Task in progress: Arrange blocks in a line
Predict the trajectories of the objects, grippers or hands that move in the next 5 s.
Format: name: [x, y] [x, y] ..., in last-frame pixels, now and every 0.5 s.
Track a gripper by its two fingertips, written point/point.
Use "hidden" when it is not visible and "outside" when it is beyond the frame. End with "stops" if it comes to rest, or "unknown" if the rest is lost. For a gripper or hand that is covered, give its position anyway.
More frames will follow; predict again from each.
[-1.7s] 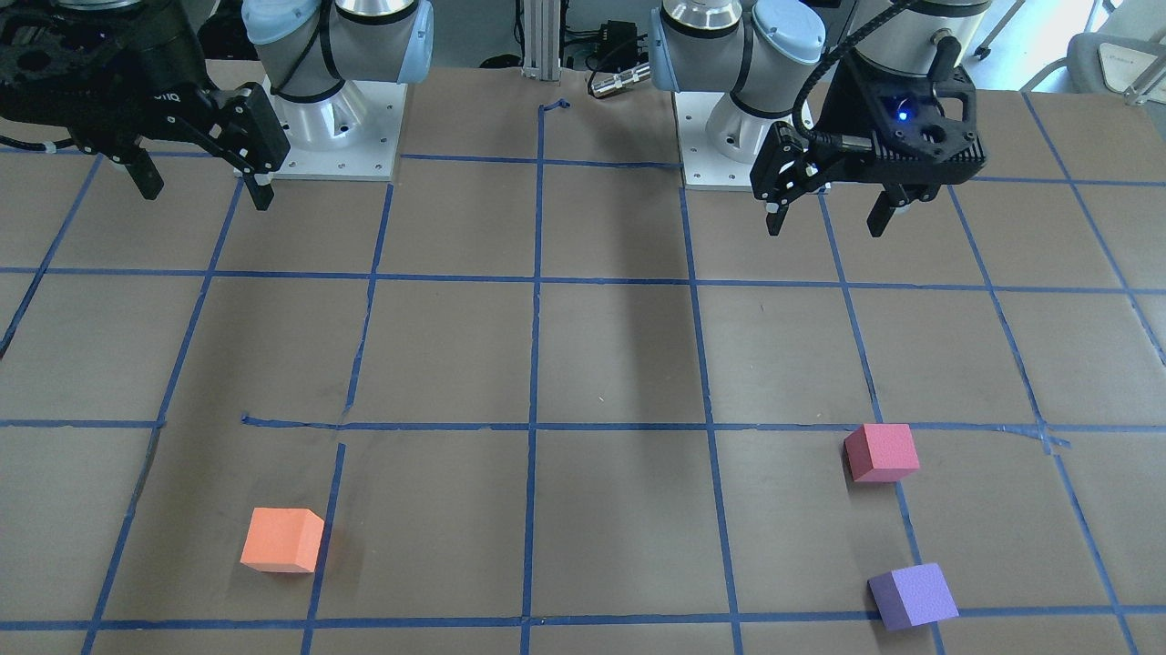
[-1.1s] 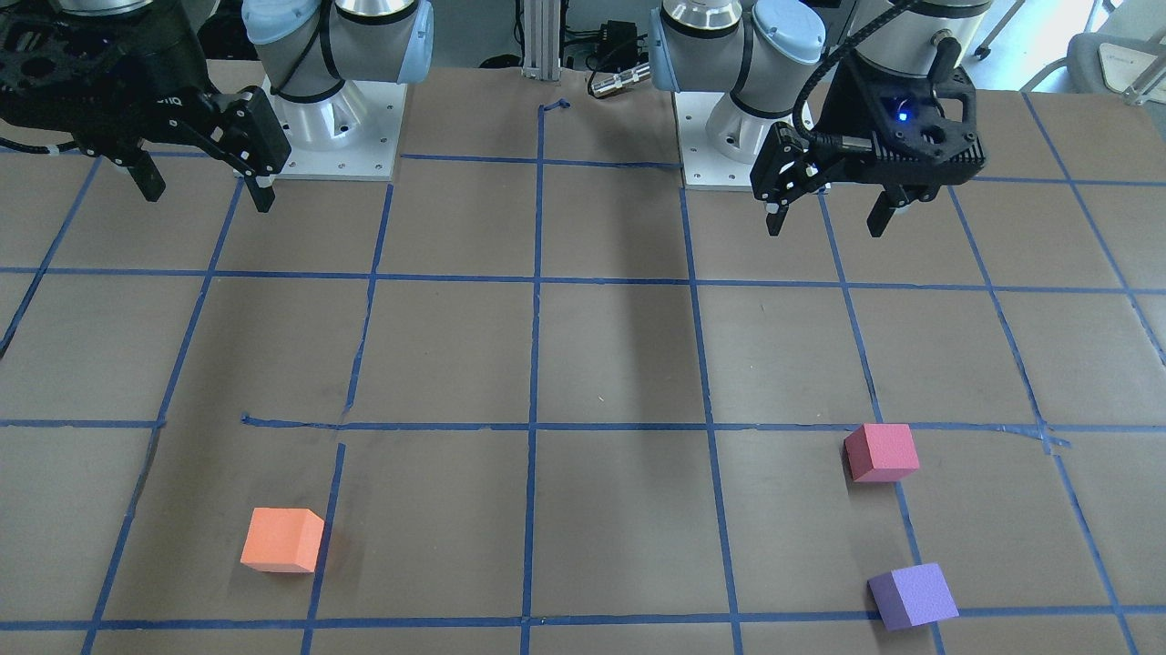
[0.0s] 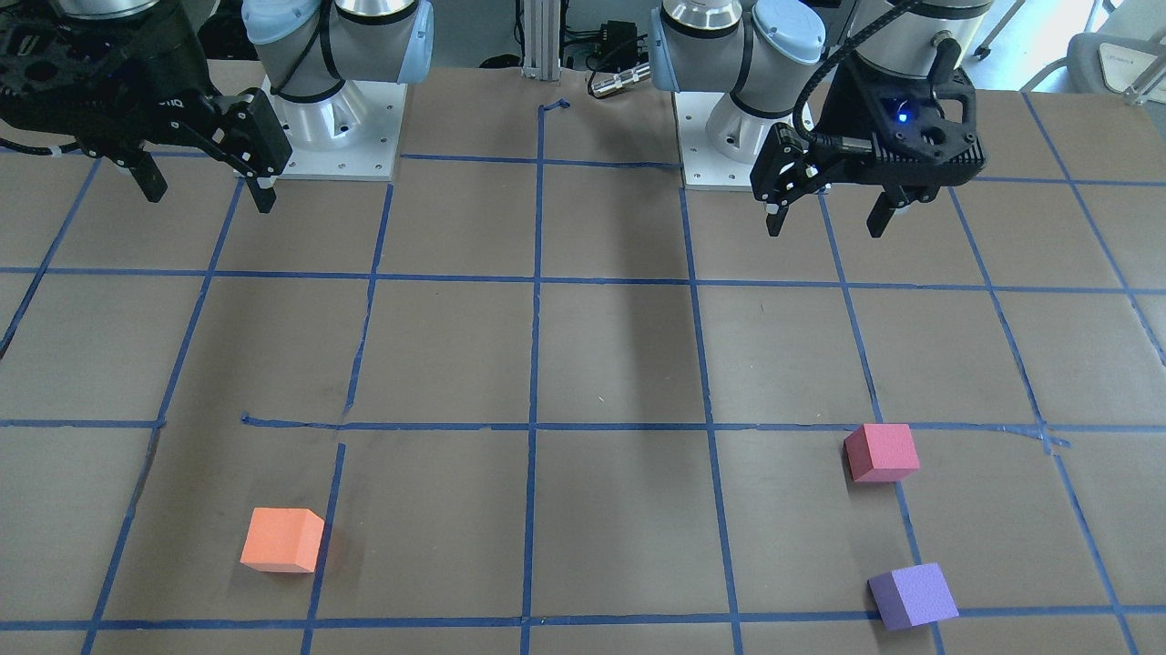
orange block: [282, 540] [282, 540] [282, 540] [282, 540] [282, 540] [283, 541] [301, 548] [320, 555] [367, 555] [497, 533] [553, 526]
robot's left gripper: [866, 233]/[774, 232] [866, 233]/[774, 232] [866, 233]/[773, 232] [865, 233]/[773, 233] [865, 233]/[774, 233] [866, 233]/[774, 232] [866, 233]/[774, 233] [867, 235]/[775, 234] [871, 234]/[778, 233] [898, 235]/[806, 238] [913, 235]/[822, 239]
robot's right gripper: [266, 207]/[164, 197] [266, 207]/[165, 197] [254, 254]/[152, 243] [261, 397]/[162, 391] [295, 493]/[209, 490] [317, 527]/[240, 525] [324, 536]/[252, 534] [311, 543]/[262, 541] [397, 548]/[347, 550] [537, 522]/[490, 522] [584, 524]/[538, 524]

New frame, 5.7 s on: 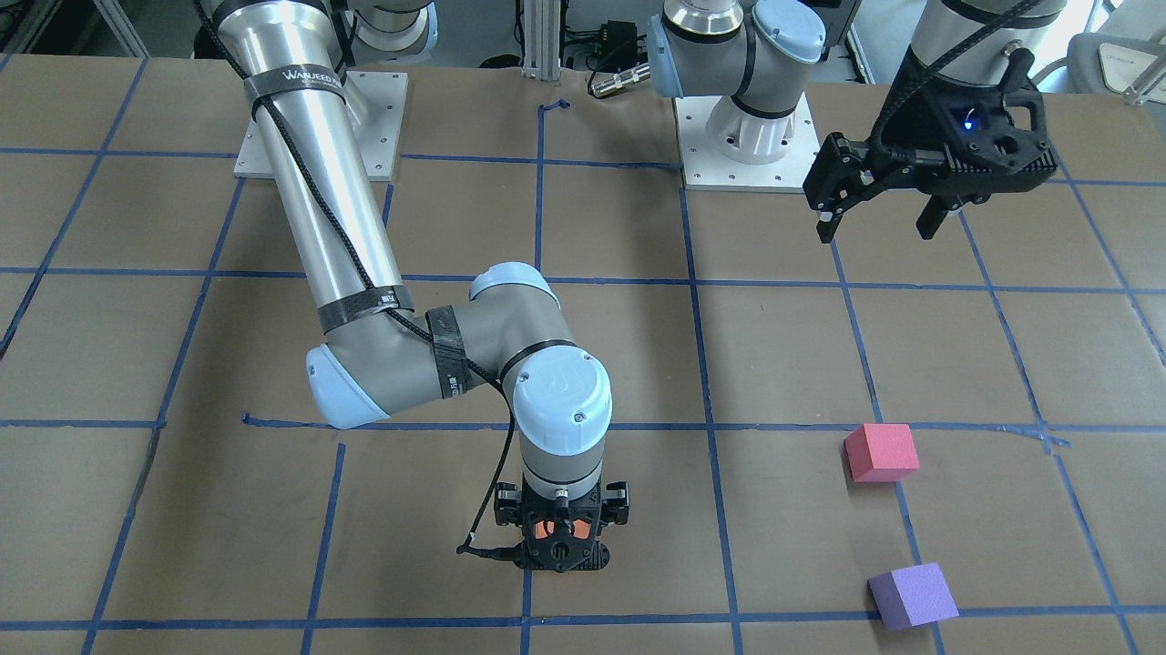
orange block: [563, 531] [563, 531] [563, 531] [563, 531] [563, 531] [563, 531] [566, 532] [581, 535] [645, 531] [750, 519] [854, 508]
robot's left gripper: [916, 235]/[825, 239] [897, 248]/[807, 251] [805, 309]/[716, 308] [700, 416]/[618, 414] [623, 481]/[547, 480] [603, 519]/[530, 520] [598, 530]/[531, 533] [587, 536]/[545, 539] [641, 551]/[596, 553] [758, 544]/[714, 550] [891, 516]/[849, 519]
robot's right gripper: [592, 526]/[531, 526] [536, 482]/[452, 481] [386, 339]/[287, 338] [326, 232]/[229, 229] stops

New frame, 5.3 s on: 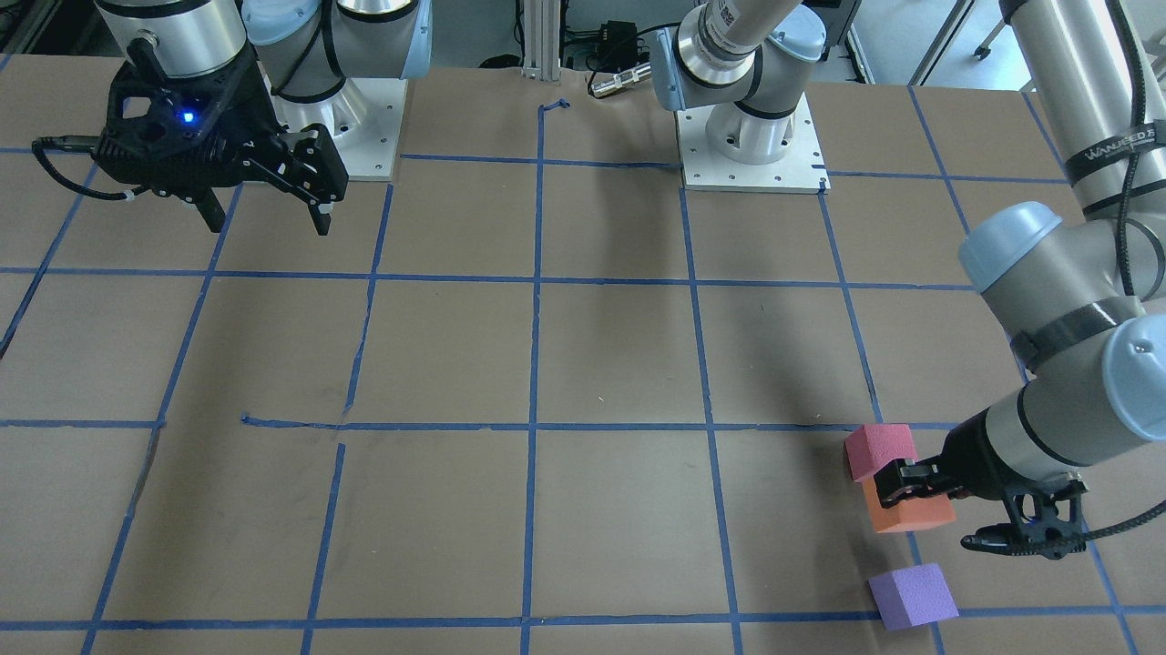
robot's left gripper: [922, 500]/[881, 502] [925, 507]/[886, 506] [922, 512]/[882, 511] [920, 513]/[882, 512] [914, 513]/[877, 512] [908, 515]/[872, 515] [920, 515]/[867, 515] [955, 492]/[886, 491] [955, 398]/[872, 391] [883, 275]/[789, 265] [826, 232]/[730, 223]

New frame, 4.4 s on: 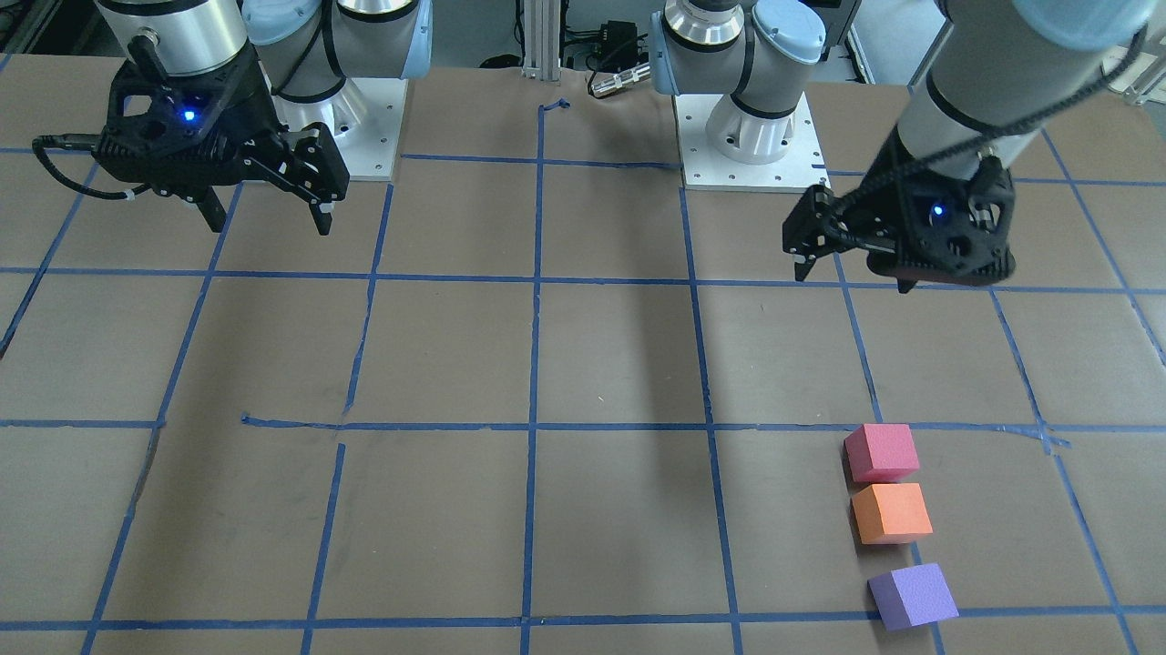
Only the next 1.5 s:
robot's left gripper: [896, 289]/[803, 279] [827, 235]/[731, 226] stops

